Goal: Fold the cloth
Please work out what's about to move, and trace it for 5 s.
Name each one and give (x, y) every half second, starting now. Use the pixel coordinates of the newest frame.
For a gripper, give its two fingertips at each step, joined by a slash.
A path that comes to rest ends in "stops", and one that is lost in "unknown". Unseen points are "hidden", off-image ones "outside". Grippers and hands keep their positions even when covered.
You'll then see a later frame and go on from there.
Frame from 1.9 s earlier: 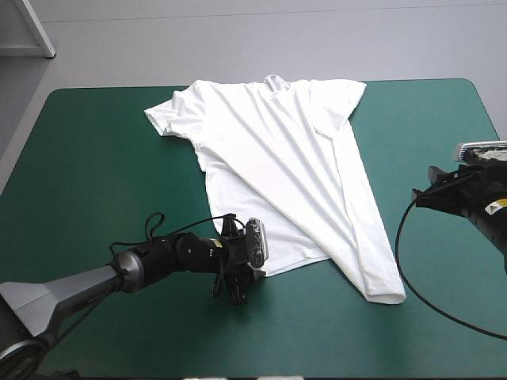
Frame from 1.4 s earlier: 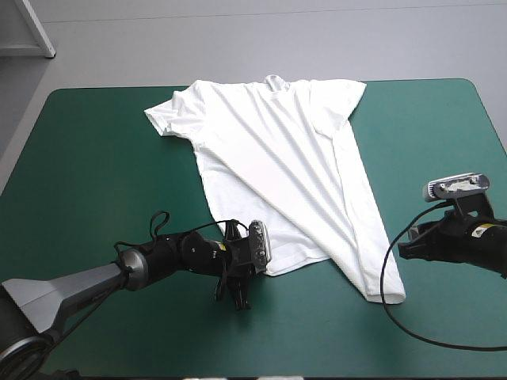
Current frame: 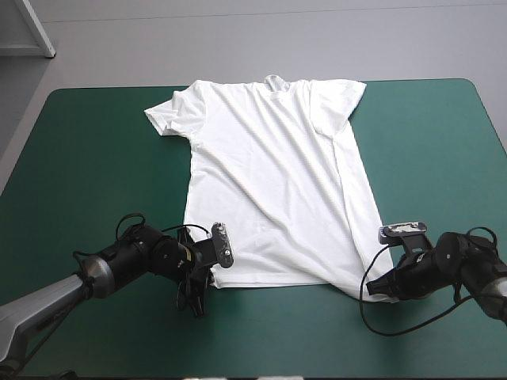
white t-shirt: (274, 182) (269, 163) (265, 66) (293, 114) (277, 194) (253, 74) (255, 60) (265, 115) (265, 145) (263, 173) (262, 198)
left gripper: (211, 274)/(212, 278) (198, 225)/(201, 229) (104, 22)/(108, 27) outside outside outside outside (176, 120)/(179, 123) (168, 190)/(172, 194) (151, 250)/(154, 254) (147, 294)/(153, 301)
right gripper: (388, 294)/(391, 291) (369, 188)/(372, 184) outside outside outside outside outside (345, 115)/(348, 112) (360, 195)/(363, 191) (378, 263)/(381, 260) (384, 296)/(390, 290)

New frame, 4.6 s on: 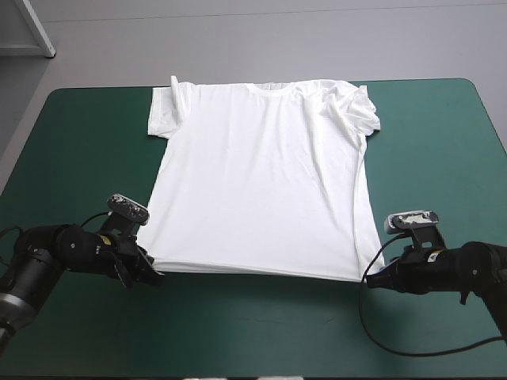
white t-shirt: (263, 176) (261, 199) (258, 207) (258, 207) (258, 207) (258, 207) (258, 207) (258, 206) (258, 204) (258, 169) (262, 132)
left gripper: (149, 256)/(152, 260) (146, 294)/(154, 303) (144, 255)/(158, 269) (149, 181)/(162, 190) (157, 170)/(167, 183) (158, 181)/(164, 189) (161, 184)/(164, 188) (160, 177)/(163, 181) (160, 166)/(163, 170) (139, 109)/(143, 112) (104, 48)/(108, 52)
right gripper: (380, 270)/(383, 267) (383, 296)/(391, 288) (376, 267)/(391, 251) (372, 221)/(385, 203) (367, 207)/(382, 193) (364, 196)/(378, 181) (360, 192)/(371, 180) (362, 180)/(369, 172) (367, 160)/(371, 155) (378, 108)/(381, 105) (403, 45)/(406, 40)

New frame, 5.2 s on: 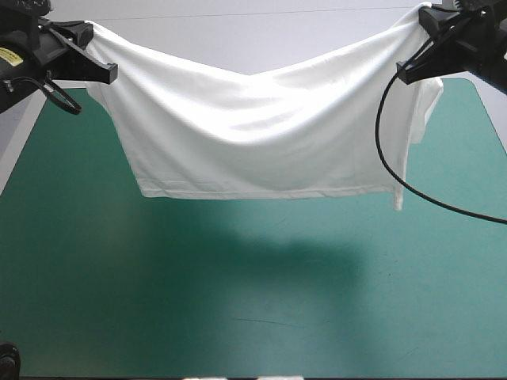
white t-shirt: (265, 125) (256, 104) (253, 73) (265, 137) (271, 183) (274, 206) (274, 211) (275, 213) stops
left gripper: (87, 28)/(91, 32) (114, 18)/(118, 22) (129, 32)/(133, 36) (146, 142)/(149, 146) (134, 205)/(138, 209) (133, 234)/(136, 238) (130, 226)/(138, 231) (126, 214)/(141, 219) (122, 201)/(143, 208) (125, 238)/(146, 244) (136, 248)/(151, 257)
right gripper: (419, 17)/(423, 12) (383, 23)/(387, 19) (370, 49)/(373, 45) (374, 152)/(377, 149) (393, 223)/(396, 220) (395, 252)/(398, 249) (402, 248)/(410, 239) (411, 239)/(424, 223) (420, 230)/(438, 207) (412, 260)/(428, 237) (402, 270)/(416, 250)

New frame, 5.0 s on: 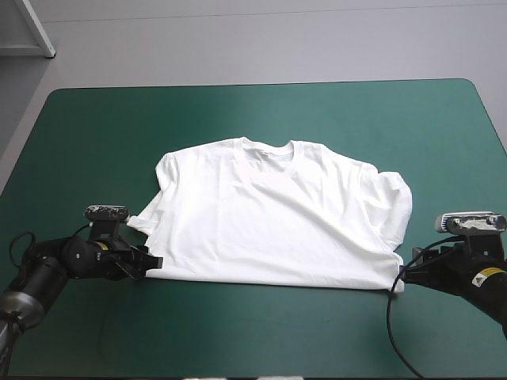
left gripper: (136, 248)/(151, 257) (139, 258)/(151, 271) (143, 266)/(147, 270) (143, 266)/(147, 270) (137, 255)/(140, 259) (122, 226)/(125, 230) (129, 188)/(132, 192) (148, 174)/(152, 177) (152, 156)/(161, 162) (180, 151)/(190, 158) (243, 186)/(248, 190)
right gripper: (402, 270)/(416, 250) (403, 269)/(421, 250) (392, 288)/(407, 271) (389, 286)/(396, 274) (393, 275)/(397, 271) (403, 247)/(406, 243) (399, 205)/(402, 201) (386, 182)/(389, 179) (382, 166)/(391, 156) (387, 158)/(405, 143) (395, 178)/(419, 162)

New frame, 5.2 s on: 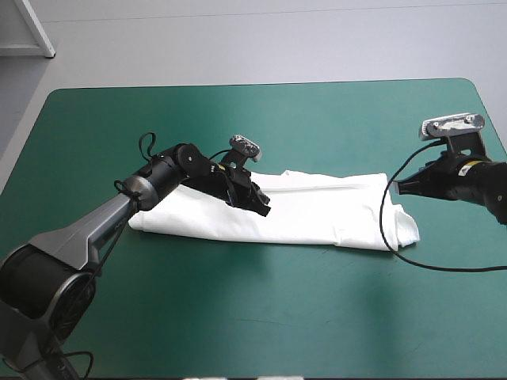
white t-shirt: (273, 208) (273, 208) (272, 208) (269, 208) (258, 205) (244, 200) (229, 199) (214, 199) (206, 201) (200, 202) (198, 203)
left gripper: (264, 197)/(268, 200) (260, 212)/(263, 215) (261, 212)/(264, 215) (261, 212)/(264, 215) (259, 208)/(262, 211) (256, 201)/(259, 204) (186, 169)/(190, 172) (106, 132)/(110, 135) (100, 130)/(104, 133) stops
right gripper: (398, 185)/(424, 168) (391, 212)/(414, 196) (386, 231)/(385, 208) (376, 227)/(377, 216) (360, 199)/(363, 194) (343, 160)/(346, 155) (282, 159)/(285, 155) (215, 164)/(218, 161) (190, 177)/(200, 181) (169, 191)/(186, 202) (208, 185)/(224, 201)

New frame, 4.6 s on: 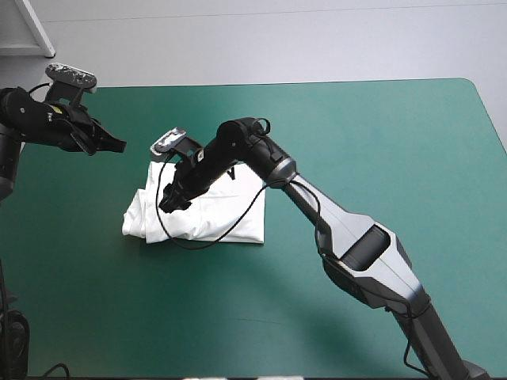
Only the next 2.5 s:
white t-shirt: (198, 203) (198, 203) (198, 203) (198, 203) (329, 183) (395, 183)
right gripper: (164, 194)/(182, 207) (223, 183)/(238, 199) (257, 181)/(268, 197) (256, 194)/(261, 202) (377, 169)/(379, 173) (448, 168)/(450, 171)

